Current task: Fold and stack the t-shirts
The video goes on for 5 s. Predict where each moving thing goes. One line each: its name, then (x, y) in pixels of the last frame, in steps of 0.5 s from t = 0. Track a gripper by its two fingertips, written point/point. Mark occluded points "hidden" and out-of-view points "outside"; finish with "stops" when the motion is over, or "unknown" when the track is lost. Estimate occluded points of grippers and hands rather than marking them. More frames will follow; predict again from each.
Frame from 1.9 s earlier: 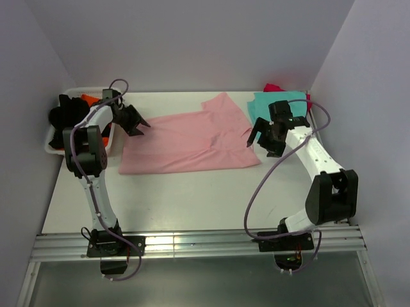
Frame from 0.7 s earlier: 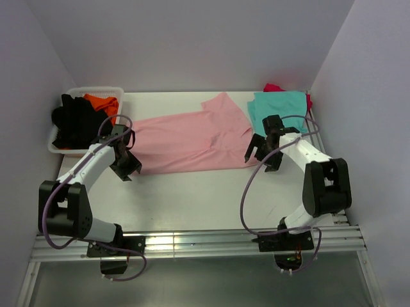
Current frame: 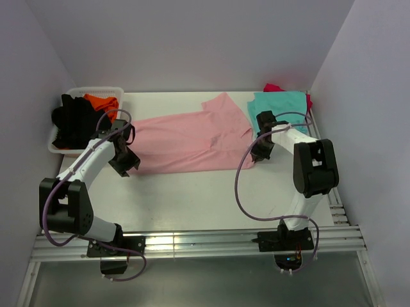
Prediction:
pink t-shirt: (194, 139) (202, 150) (207, 159) stops
robot's left gripper: (129, 175)/(136, 169) (129, 170)/(136, 164) (130, 161)/(137, 155) (136, 136)/(142, 131) (136, 137)/(142, 133) (136, 142)/(142, 138) (136, 141)/(141, 136) (131, 144)/(136, 139) (136, 132)/(141, 127) (137, 133)/(142, 129) (138, 136)/(143, 131)
robot's right gripper: (254, 161)/(254, 161) (269, 174)/(269, 174) (272, 184)/(281, 188) (254, 115)/(264, 121) (234, 114)/(243, 119) (236, 108)/(245, 114) (242, 114)/(249, 118) (243, 118)/(243, 118) (245, 120)/(245, 120) (249, 123)/(249, 123) (252, 121)/(252, 121)

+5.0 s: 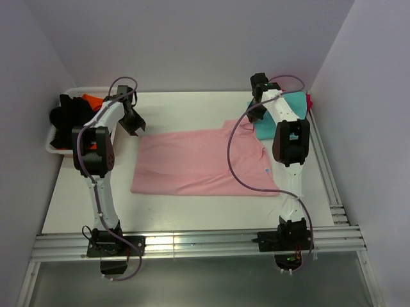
pink t-shirt: (207, 161) (206, 161) (206, 161) (206, 160) (202, 158) (202, 165) (202, 172) stops
robot's left gripper: (138, 135)/(143, 131) (140, 141)/(145, 137) (144, 136)/(144, 136) (143, 135)/(143, 135) (136, 128)/(136, 128) (134, 144)/(134, 144) (131, 161)/(131, 161) (124, 156)/(136, 146) (127, 151)/(136, 143) stops
robot's right gripper: (252, 122)/(252, 122) (259, 121)/(259, 121) (259, 124)/(259, 124) (258, 118)/(258, 118) (259, 120)/(259, 120) (259, 136)/(259, 136) (256, 165)/(266, 170) (251, 141)/(269, 150) (241, 152)/(241, 152) (239, 161)/(239, 161) (237, 162)/(237, 162)

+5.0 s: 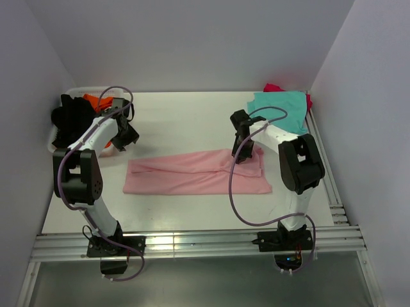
robot's left gripper: (125, 149)/(133, 143) (124, 149)/(132, 143) (122, 149)/(130, 143) (123, 150)/(131, 143) (120, 151)/(127, 145) (119, 151)/(127, 145) (119, 151)/(126, 145) (118, 151)/(126, 145) (120, 153)/(127, 147) stops
robot's right gripper: (237, 162)/(237, 162) (236, 166)/(236, 166) (234, 165)/(234, 165) (233, 164)/(233, 164) (230, 160)/(230, 160) (231, 160)/(231, 160) (232, 167)/(232, 167) (231, 182)/(231, 182) (234, 182)/(254, 184) (247, 195)/(261, 196) (247, 188)/(247, 188)

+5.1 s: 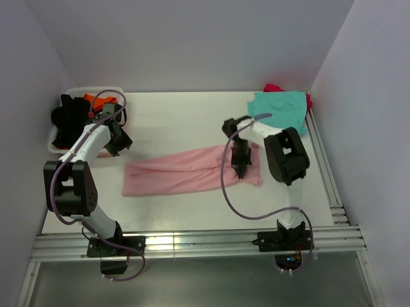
pink t-shirt: (197, 170) (169, 150) (165, 149) (165, 149) (166, 149) (192, 156) (200, 157) stops
robot's left gripper: (119, 154)/(127, 148) (117, 144)/(125, 138) (117, 150)/(125, 144) (116, 165)/(123, 159) (122, 160)/(127, 158) (174, 174)/(179, 172) (181, 167)/(187, 165) (160, 206)/(166, 203) (171, 202)/(177, 198) (174, 208)/(179, 205) (178, 206)/(178, 206)
robot's right gripper: (241, 177)/(241, 177) (202, 131)/(215, 135) (209, 119)/(227, 126) (184, 168)/(201, 170) (197, 169)/(215, 172) (219, 171)/(237, 177) (223, 170)/(241, 175) (232, 191)/(248, 199) (236, 192)/(253, 200) (237, 194)/(254, 202) (215, 203)/(228, 207)

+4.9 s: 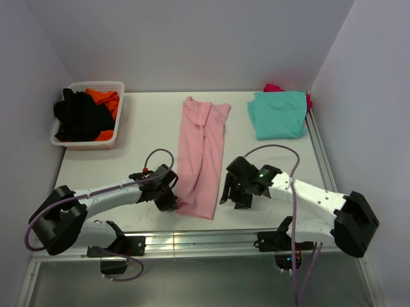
pink t-shirt: (201, 157) (201, 155) (201, 155) (201, 155) (200, 154) (200, 149) (200, 144) stops
robot's left gripper: (177, 207)/(177, 207) (178, 204)/(178, 204) (178, 203)/(178, 203) (176, 204)/(176, 204) (174, 198)/(174, 198) (176, 182)/(176, 182) (175, 163)/(175, 163) (172, 146)/(185, 138) (154, 138)/(168, 126) (161, 178)/(174, 167) (166, 180)/(177, 169)
robot's right gripper: (220, 202)/(234, 207) (203, 212)/(213, 214) (206, 213)/(217, 214) (209, 213)/(209, 213) (214, 210)/(214, 210) (211, 192)/(211, 192) (214, 174)/(214, 174) (208, 148)/(228, 151) (223, 148)/(244, 154) (206, 175)/(224, 183) (201, 175)/(218, 182)

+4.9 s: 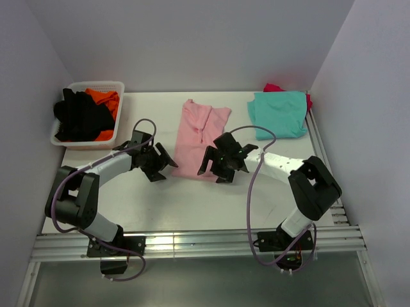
pink t-shirt: (200, 141) (200, 141) (199, 141) (199, 141) (200, 145) (195, 160) (196, 159) (199, 154) (200, 151) stops
robot's left gripper: (166, 177)/(177, 166) (166, 181)/(177, 171) (168, 174)/(177, 165) (175, 174)/(179, 169) (176, 171)/(176, 171) (168, 181)/(168, 181) (171, 174)/(171, 174) (165, 122)/(178, 108) (154, 143)/(168, 128) (176, 146)/(189, 135) (184, 143)/(196, 133)
robot's right gripper: (199, 173)/(216, 181) (205, 176)/(222, 183) (207, 176)/(213, 179) (210, 178)/(211, 178) (216, 180)/(216, 180) (222, 182)/(222, 182) (222, 179)/(222, 179) (215, 112)/(233, 118) (231, 141)/(250, 148) (235, 151)/(254, 159) (241, 169)/(261, 177)

